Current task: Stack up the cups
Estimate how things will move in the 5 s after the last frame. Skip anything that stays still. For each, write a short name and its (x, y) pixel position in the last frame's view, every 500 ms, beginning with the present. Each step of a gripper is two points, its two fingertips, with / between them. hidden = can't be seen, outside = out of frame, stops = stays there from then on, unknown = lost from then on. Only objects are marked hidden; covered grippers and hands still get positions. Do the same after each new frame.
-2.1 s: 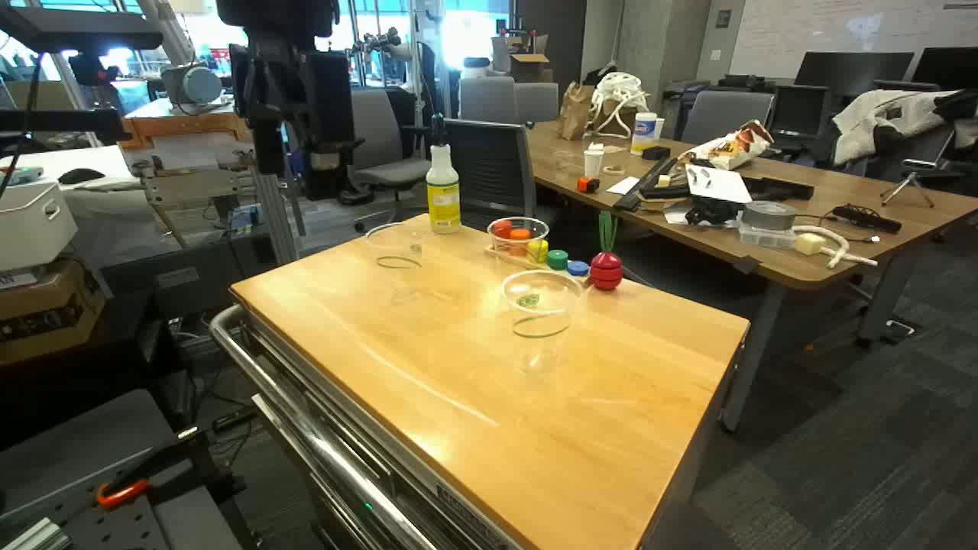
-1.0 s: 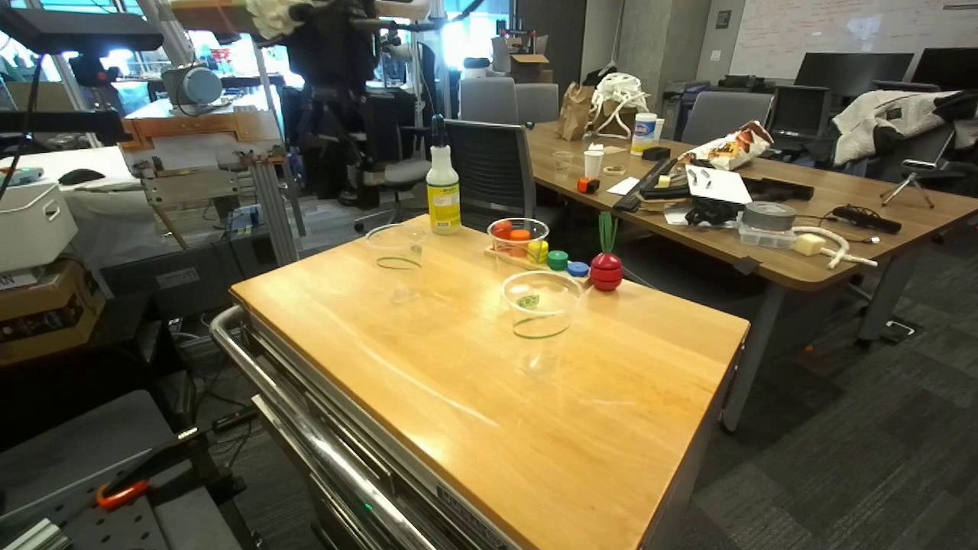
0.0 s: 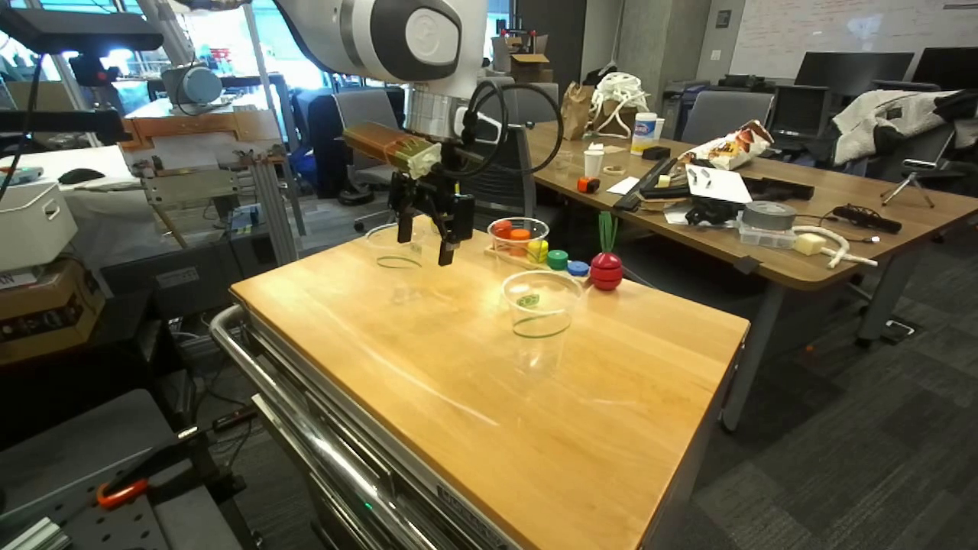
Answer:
clear plastic cup with green stripe: (399, 264) (399, 264) (394, 257) (398, 236) (438, 208) (478, 180) (501, 193) (509, 218) (517, 246) (519, 255) (519, 255)
gripper: (444, 264)/(405, 244) (431, 272)/(413, 260) (409, 265)/(407, 264) (402, 223)/(400, 222) (442, 159)/(440, 158) (494, 169)/(492, 168) (521, 191)/(519, 190) (523, 216)/(521, 215) (536, 229)/(514, 215) (543, 233)/(505, 209) (542, 259)/(513, 240)

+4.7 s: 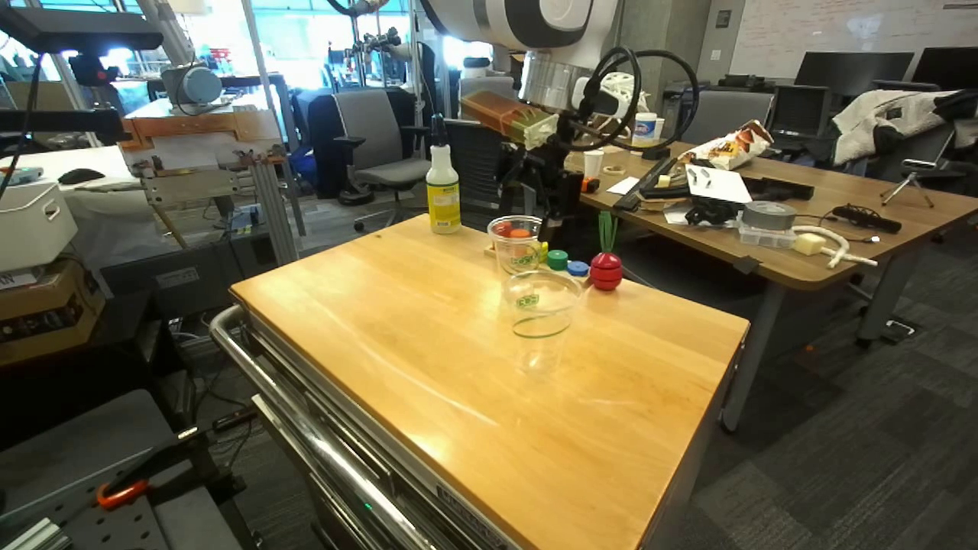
clear plastic cup with green stripe: (518, 255) (520, 255) (522, 254) (526, 223) (517, 168) (482, 177) (491, 199) (525, 217) (556, 237) (549, 265) (542, 294)
clear plastic cup with green logo: (518, 258) (520, 258) (522, 257) (526, 227) (517, 173) (483, 183) (493, 205) (527, 223) (558, 243) (550, 271) (543, 299)
gripper: (543, 241)/(505, 218) (541, 261)/(519, 247) (537, 250)/(534, 248) (540, 224)/(538, 222) (531, 157)/(529, 155) (488, 170)/(487, 166) (484, 205)/(483, 200) (525, 223)/(524, 218) (562, 239)/(561, 234) (556, 269)/(554, 264) (538, 286)/(535, 278)

